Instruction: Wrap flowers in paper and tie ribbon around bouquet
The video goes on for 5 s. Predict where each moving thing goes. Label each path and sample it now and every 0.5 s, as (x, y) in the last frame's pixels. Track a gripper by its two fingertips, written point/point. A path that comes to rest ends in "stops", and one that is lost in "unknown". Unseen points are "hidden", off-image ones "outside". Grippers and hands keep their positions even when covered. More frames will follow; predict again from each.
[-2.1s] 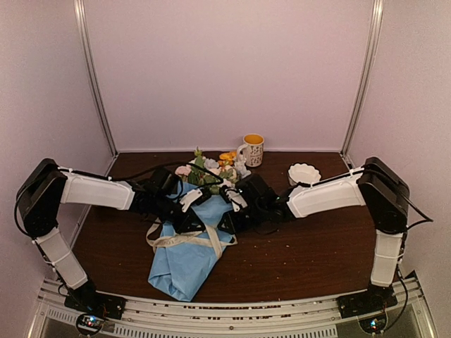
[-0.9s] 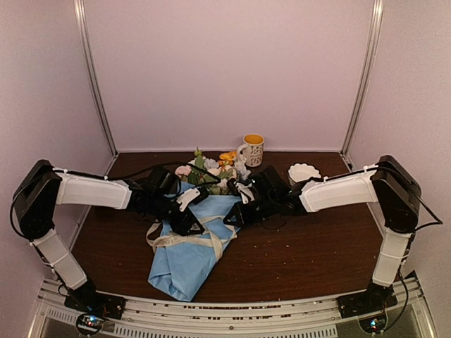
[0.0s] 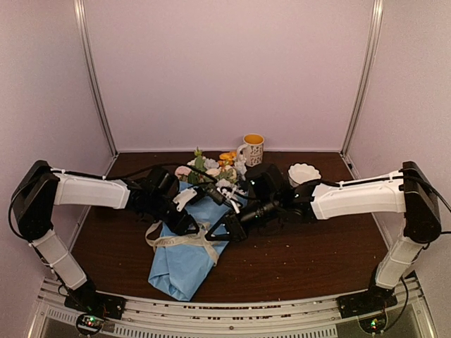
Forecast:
cream printed ribbon: (188, 239) (189, 238) (193, 238) (197, 236) (197, 231) (198, 229) (191, 233) (203, 237) (208, 236) (204, 236) (198, 238)
robot's left gripper: (191, 222)/(198, 230) (189, 217)/(197, 225) (187, 216)/(195, 224) (193, 238)/(195, 240) (192, 225)/(192, 226) (189, 224)/(189, 225) stops
robot's right gripper: (207, 237)/(207, 237) (216, 265)/(216, 265) (227, 221)/(227, 221) (225, 215)/(225, 215) (231, 219)/(231, 219) (245, 226)/(245, 226) (211, 267)/(212, 264) (231, 237)/(237, 232) (251, 247)/(264, 242) (265, 257)/(266, 256) (213, 256)/(213, 256)

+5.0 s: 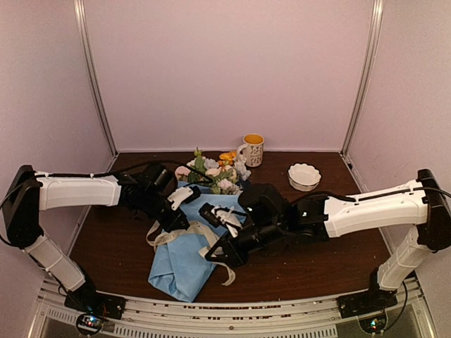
cream printed ribbon: (197, 238) (196, 236) (194, 233) (201, 237) (208, 241) (209, 241) (207, 241) (204, 240) (196, 237) (192, 237) (190, 239)
robot's left gripper: (187, 226)/(188, 226) (187, 221)/(187, 221) (188, 220)/(188, 220) (189, 228)/(189, 228) (189, 227)/(189, 227) (188, 227)/(188, 228) (187, 227)/(187, 227) (187, 228)/(187, 228) (186, 224)/(187, 224) (187, 222)/(187, 222) (192, 242)/(192, 242)
robot's right gripper: (206, 256)/(206, 256) (198, 254)/(198, 254) (200, 238)/(206, 237) (200, 235)/(210, 233) (220, 246)/(230, 243) (231, 271)/(241, 264) (225, 270)/(231, 265) (223, 271)/(223, 271) (189, 243)/(189, 243) (194, 236)/(194, 236) (192, 228)/(194, 228)

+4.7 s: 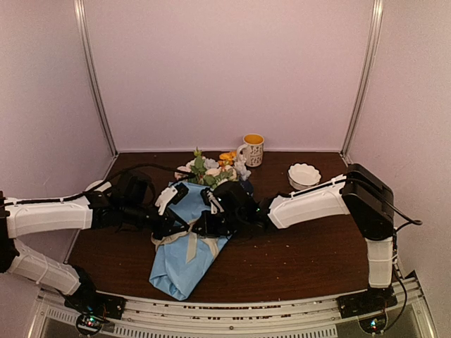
robot's left gripper: (188, 227)/(188, 227) (191, 248)/(191, 248) (188, 251)/(188, 251) (189, 248)/(189, 248) (188, 248)/(189, 248) (188, 249)/(188, 249) (188, 248)/(188, 248) (193, 235)/(193, 236) (189, 245)/(189, 245) stops
robot's right gripper: (193, 229)/(194, 229) (193, 228)/(195, 229) (206, 215)/(210, 216) (190, 226)/(197, 225) (186, 228)/(193, 225) (186, 229)/(192, 227) (190, 227)/(190, 227) (197, 212)/(197, 212) (202, 215)/(206, 215) (197, 212)/(204, 211) (195, 221)/(202, 220)

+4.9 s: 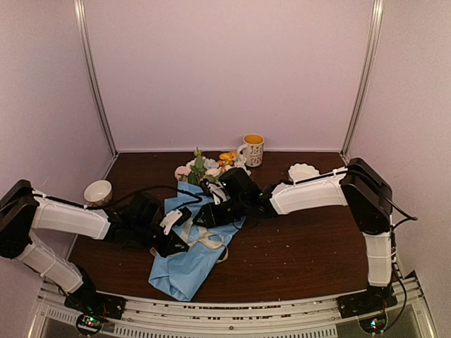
bouquet in blue paper: (199, 225) (199, 225) (199, 225) (199, 225) (199, 225) (201, 225) (202, 225) (210, 220) (220, 210) stops
cream printed ribbon: (198, 238) (198, 238) (210, 228) (202, 234) (202, 234) (205, 232) (207, 229) (215, 231) (236, 232) (237, 236) (237, 237)
robot's left gripper: (187, 248)/(188, 248) (187, 248)/(188, 248) (184, 244)/(189, 248) (167, 209)/(178, 213) (145, 236)/(159, 237) (154, 233)/(154, 233) (141, 223)/(141, 223) (122, 214)/(122, 214) (119, 218)/(119, 218) (105, 222)/(106, 222) (103, 223)/(103, 223)
robot's right gripper: (195, 221)/(202, 220) (201, 221)/(201, 221) (227, 178)/(227, 178) (228, 192)/(228, 192) (225, 194)/(225, 194) (224, 193)/(224, 193) (259, 174)/(259, 174) (325, 191)/(325, 191) (363, 208)/(363, 208) (371, 224)/(371, 224) (372, 229)/(372, 229)

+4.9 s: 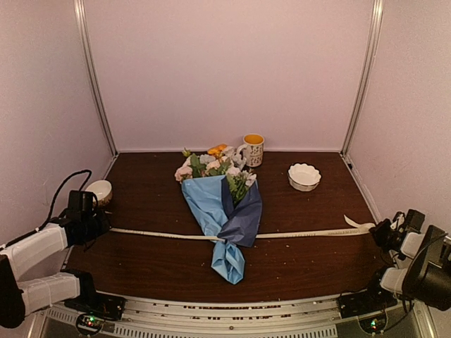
bouquet in blue paper: (222, 208) (221, 209) (220, 211) (220, 214) stops
cream printed ribbon: (237, 237) (236, 236) (235, 237) (234, 240) (232, 242) (231, 242) (230, 242) (222, 234) (221, 235) (228, 235) (228, 234)
robot's left gripper: (103, 223)/(103, 223) (103, 224)/(103, 224) (133, 215)/(133, 215) (134, 216)/(134, 216) (133, 212)/(134, 212) (134, 206)/(134, 206) (134, 203)/(134, 203) (137, 186)/(137, 186) (132, 182)/(146, 182) (207, 212)/(210, 235) (218, 226)/(220, 241)
robot's right gripper: (372, 229)/(372, 229) (372, 231)/(372, 231) (346, 204)/(355, 209) (290, 214)/(303, 213) (307, 167)/(335, 166) (298, 223)/(315, 228) (297, 227)/(303, 229) (296, 210)/(296, 210) (265, 198)/(265, 198) (260, 188)/(260, 188) (259, 187)/(259, 187)

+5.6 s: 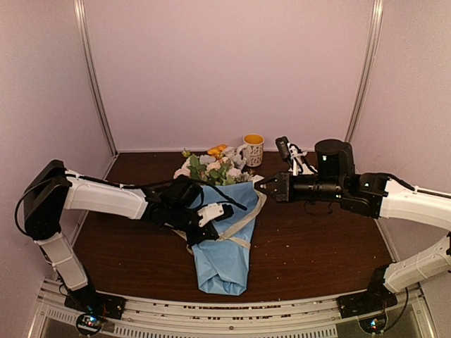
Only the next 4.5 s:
cream printed ribbon: (227, 233) (223, 224) (219, 226) (217, 229) (224, 233) (227, 234) (227, 234) (212, 231) (203, 237) (202, 229)
robot's left gripper: (217, 237)/(217, 237) (210, 222)/(210, 222) (209, 213)/(209, 213) (206, 209)/(206, 210) stops
robot's right gripper: (255, 186)/(255, 186) (237, 210)/(237, 210) (215, 250)/(215, 250) (207, 244)/(217, 242) (239, 241)/(252, 235) (252, 238)/(269, 233) (267, 245)/(271, 243) (227, 244)/(227, 244) (199, 249)/(199, 249) (209, 230)/(209, 230)

